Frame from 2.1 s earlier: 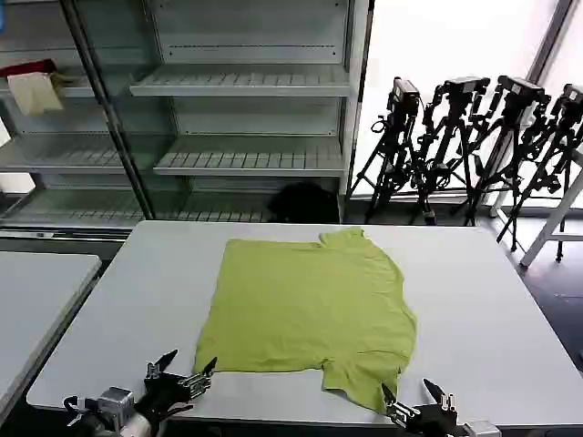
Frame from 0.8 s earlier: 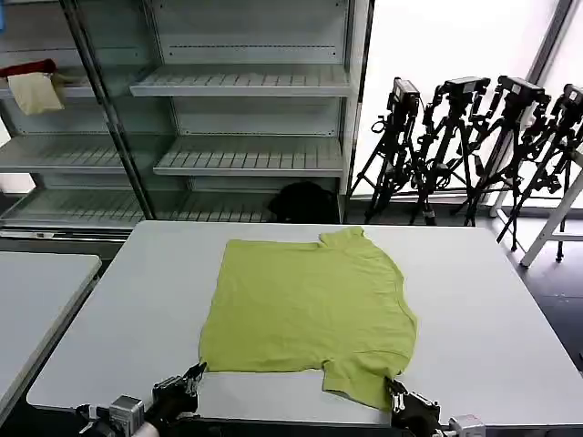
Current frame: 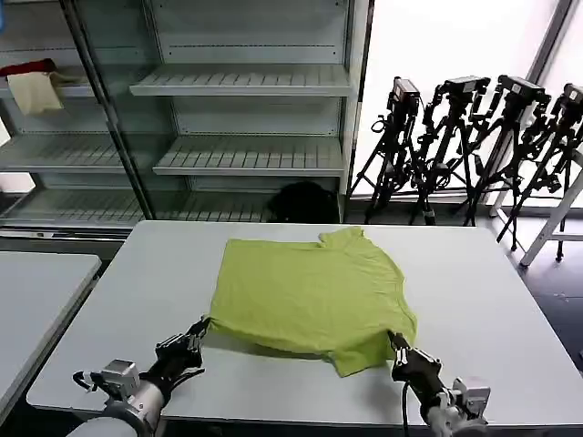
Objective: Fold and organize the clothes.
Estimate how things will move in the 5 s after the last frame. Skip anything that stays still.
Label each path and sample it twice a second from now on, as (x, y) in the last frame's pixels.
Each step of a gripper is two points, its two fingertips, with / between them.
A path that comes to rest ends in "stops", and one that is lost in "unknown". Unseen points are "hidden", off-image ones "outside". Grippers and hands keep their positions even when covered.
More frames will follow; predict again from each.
green T-shirt: (312, 299) (308, 287) (308, 286) (308, 286) (308, 286) (308, 286) (309, 286) (309, 288) (306, 300) (298, 317) (295, 324)
robot's left gripper: (209, 316)/(209, 316) (210, 309)/(210, 309) (194, 304)/(225, 306) (193, 304)/(224, 307) (198, 312)/(230, 316) (207, 316)/(216, 317) (212, 322)/(212, 322) (220, 324)/(220, 324) (207, 333)/(207, 333) (171, 349)/(204, 353) (157, 347)/(194, 349)
robot's right gripper: (386, 309)/(386, 309) (374, 282)/(374, 282) (361, 278)/(391, 275) (374, 284)/(405, 281) (390, 303)/(411, 301) (403, 313)/(403, 313) (403, 313)/(403, 313) (406, 313)/(406, 313) (403, 337)/(403, 337) (382, 358)/(417, 359) (394, 343)/(430, 344)

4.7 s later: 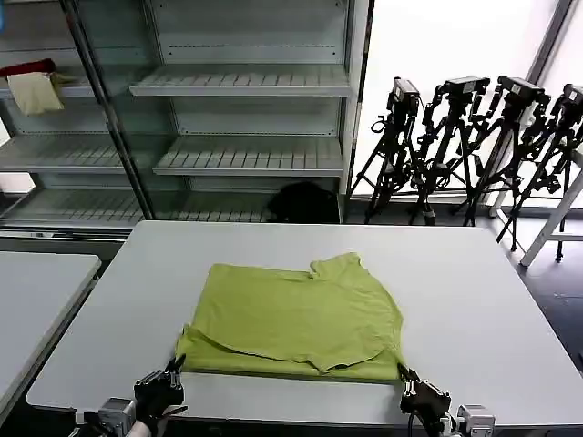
green T-shirt: (295, 323) (295, 325) (295, 325) (295, 325) (295, 325) (295, 325) (295, 325) (294, 325) (292, 325) (291, 332) (291, 340)
robot's left gripper: (166, 353)/(202, 356) (149, 337)/(186, 337) (170, 275)/(204, 277) (193, 249)/(221, 253) (197, 253)/(223, 258) (207, 262)/(226, 266) (223, 268)/(224, 268) (225, 268)/(225, 268) (214, 260)/(214, 260) (213, 279)/(213, 279) (211, 306)/(211, 306)
robot's right gripper: (386, 359)/(421, 359) (390, 323)/(426, 324) (360, 264)/(390, 264) (346, 251)/(373, 251) (343, 253)/(369, 252) (348, 256)/(360, 255) (351, 262)/(351, 262) (352, 258)/(352, 258) (361, 257)/(361, 257) (366, 281)/(366, 281) (366, 312)/(366, 312)

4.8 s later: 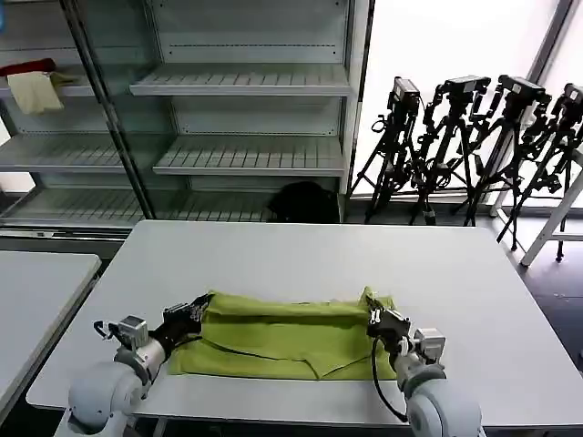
green T-shirt: (291, 340) (291, 341) (291, 343) (291, 344) (293, 344) (295, 344) (298, 343) (272, 339) (190, 327) stops
robot's left gripper: (212, 294)/(212, 294) (199, 311)/(227, 320) (191, 308)/(221, 316) (179, 305)/(212, 310) (174, 321)/(208, 323) (196, 330)/(197, 330) (208, 333)/(208, 333) (184, 317)/(184, 317) (78, 274)/(78, 274) (124, 276)/(124, 276) (197, 296)/(197, 296)
robot's right gripper: (366, 300)/(366, 300) (353, 320)/(386, 316) (373, 324)/(406, 319) (384, 302)/(420, 298) (394, 275)/(429, 275) (399, 269)/(434, 271) (404, 268)/(439, 270) (411, 274)/(446, 277) (409, 283)/(443, 286) (411, 291)/(444, 294) (407, 295)/(441, 298)

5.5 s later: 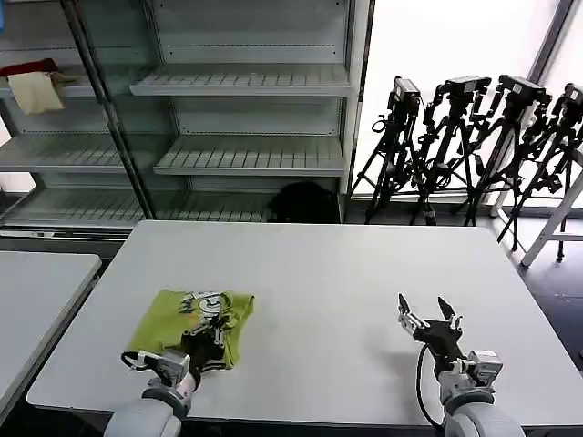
green T-shirt: (189, 329) (194, 329) (194, 329) (194, 329) (195, 329) (195, 329) (197, 329) (197, 328) (163, 318) (80, 297) (121, 308)
robot's left gripper: (210, 308)/(242, 319) (228, 314)/(260, 323) (236, 306)/(268, 312) (140, 287)/(176, 289) (119, 300)/(154, 299) (132, 310)/(165, 309) (159, 317)/(160, 317) (167, 318)/(167, 318) (136, 300)/(136, 300) (56, 251)/(56, 251) (147, 293)/(147, 293)
robot's right gripper: (400, 288)/(434, 290) (389, 287)/(423, 289) (387, 287)/(421, 288) (380, 287)/(414, 287) (379, 290)/(412, 291) (376, 293)/(410, 293) (380, 291)/(414, 292) (384, 291)/(418, 292) (387, 292)/(420, 294) (392, 298)/(425, 299) (403, 308)/(436, 311)

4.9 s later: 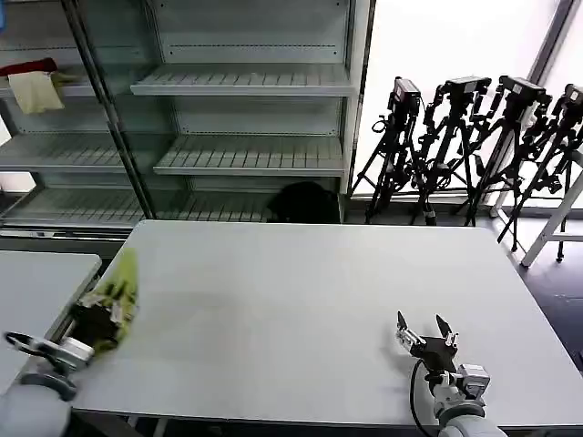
green T-shirt: (109, 304) (169, 322) (198, 327) (198, 327) (198, 327) (199, 326) (204, 326) (228, 326) (270, 326) (284, 331) (286, 331)
robot's left gripper: (121, 279)/(121, 279) (209, 296)/(233, 313) (245, 302)/(278, 320) (213, 285)/(250, 299) (187, 281)/(226, 291) (180, 282)/(219, 291) (178, 283)/(217, 291) (179, 283)/(218, 291) (184, 284)/(222, 292) stops
robot's right gripper: (401, 307)/(434, 309) (396, 303)/(429, 305) (353, 301)/(385, 300) (272, 311)/(303, 310) (237, 322)/(259, 322) (252, 326)/(252, 326) (252, 328)/(252, 328) (279, 301)/(279, 301) (326, 298)/(326, 298) (340, 317)/(340, 317) (329, 322)/(359, 325)

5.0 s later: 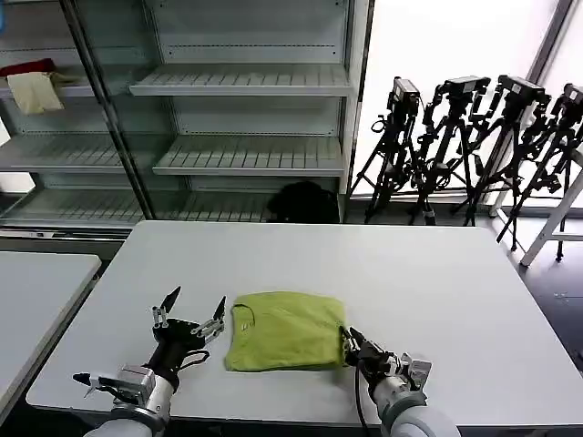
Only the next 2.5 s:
robot's left gripper: (185, 287)/(223, 295) (185, 288)/(223, 296) (180, 290)/(217, 295) (179, 289)/(214, 294) (153, 280)/(189, 284) (99, 275)/(137, 275)
robot's right gripper: (329, 322)/(359, 325) (349, 317)/(381, 318) (414, 292)/(450, 290) (434, 290)/(470, 287) (439, 290)/(476, 286) (437, 287)/(474, 283)

